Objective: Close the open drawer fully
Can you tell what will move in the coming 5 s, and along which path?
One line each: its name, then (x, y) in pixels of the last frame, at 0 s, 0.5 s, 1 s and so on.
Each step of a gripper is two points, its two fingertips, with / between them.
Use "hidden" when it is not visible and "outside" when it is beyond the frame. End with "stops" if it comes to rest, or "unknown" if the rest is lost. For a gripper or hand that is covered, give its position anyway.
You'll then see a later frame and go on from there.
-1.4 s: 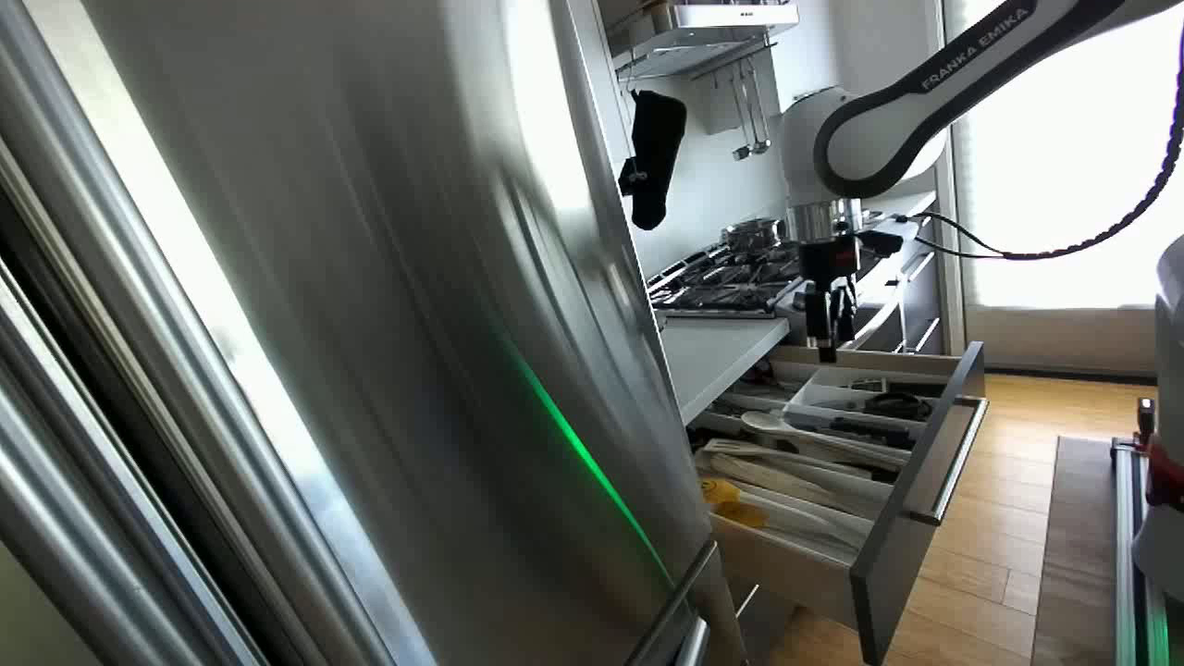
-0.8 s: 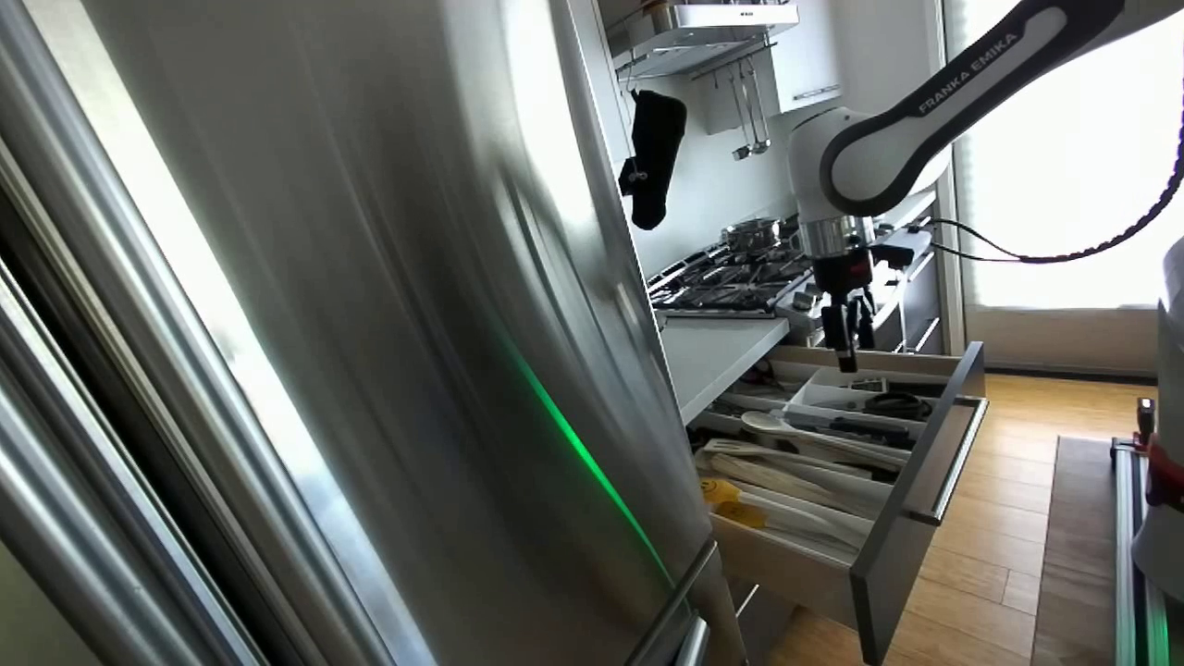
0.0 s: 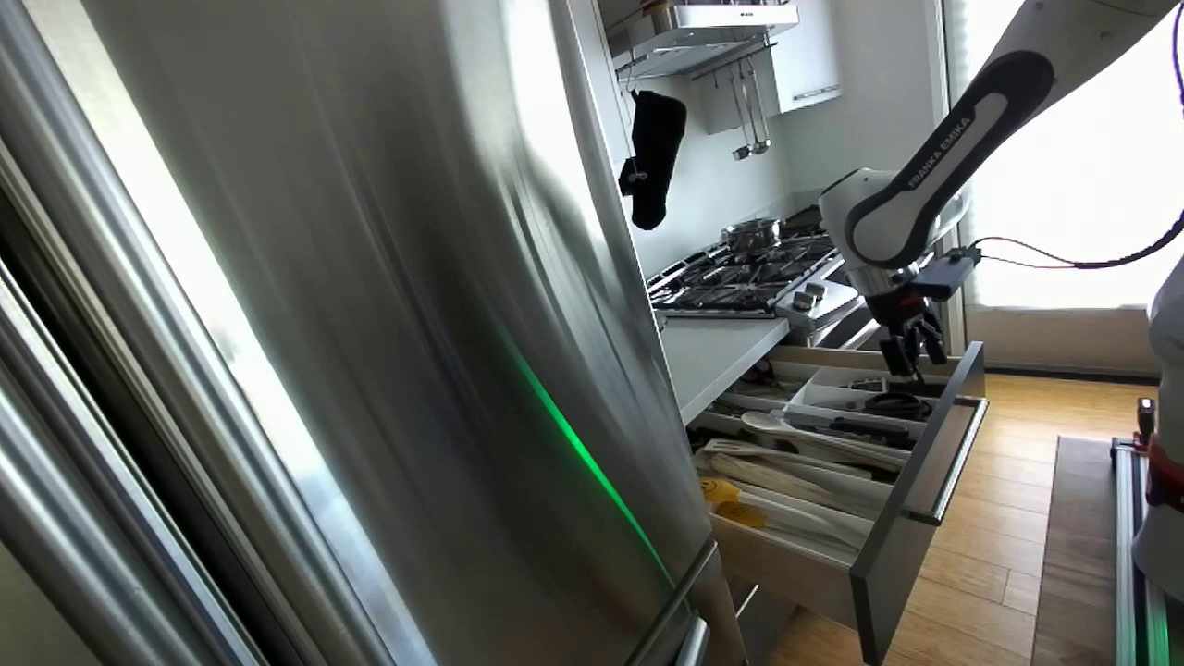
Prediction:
dark gray utensil drawer: (844, 481) (844, 481) (844, 481) (832, 478) (801, 466) (778, 455) (762, 445) (756, 439) (753, 435) (749, 431) (742, 424)
gripper: (938, 364)/(920, 391) (978, 371)/(965, 394) (986, 392)/(983, 398) (956, 403)/(956, 403) (898, 393)/(898, 393) (857, 388)/(857, 388) (831, 371)/(831, 371) (813, 370)/(812, 370) (810, 368)/(810, 368) (804, 367)/(804, 367) (786, 367)/(786, 368)

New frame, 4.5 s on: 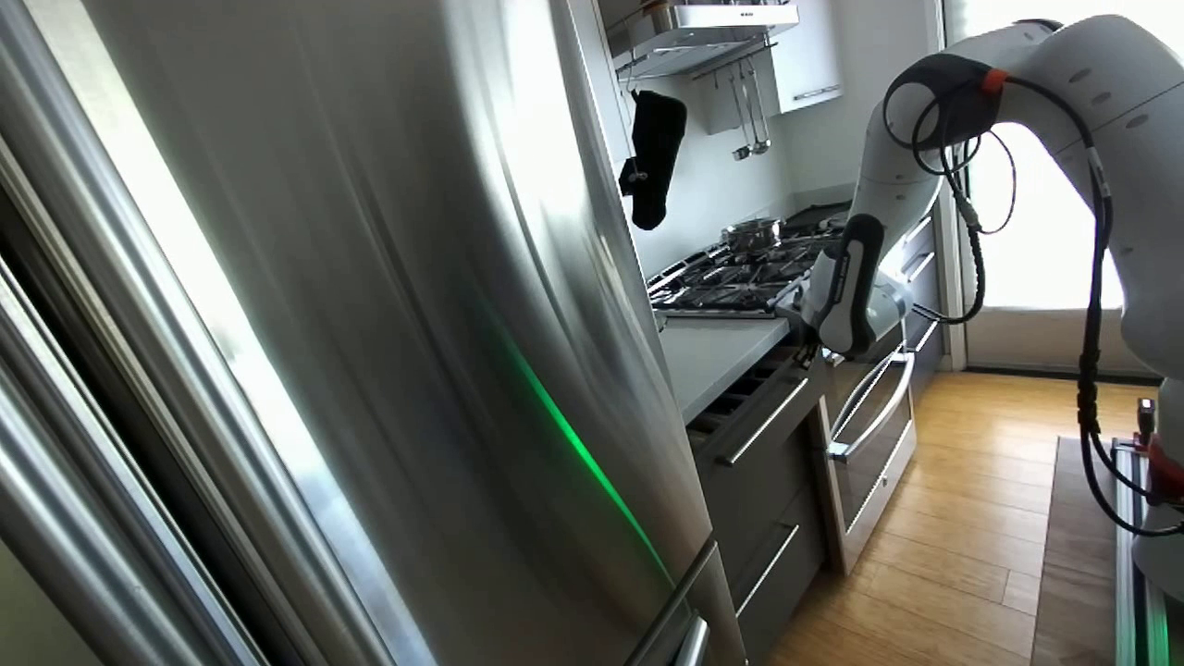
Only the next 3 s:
gripper: (804, 368)/(804, 368) (785, 367)/(784, 367) (774, 367)/(774, 367) (770, 368)/(770, 369) (774, 380)/(772, 381) (822, 381)/(809, 394) (847, 380)/(828, 403)

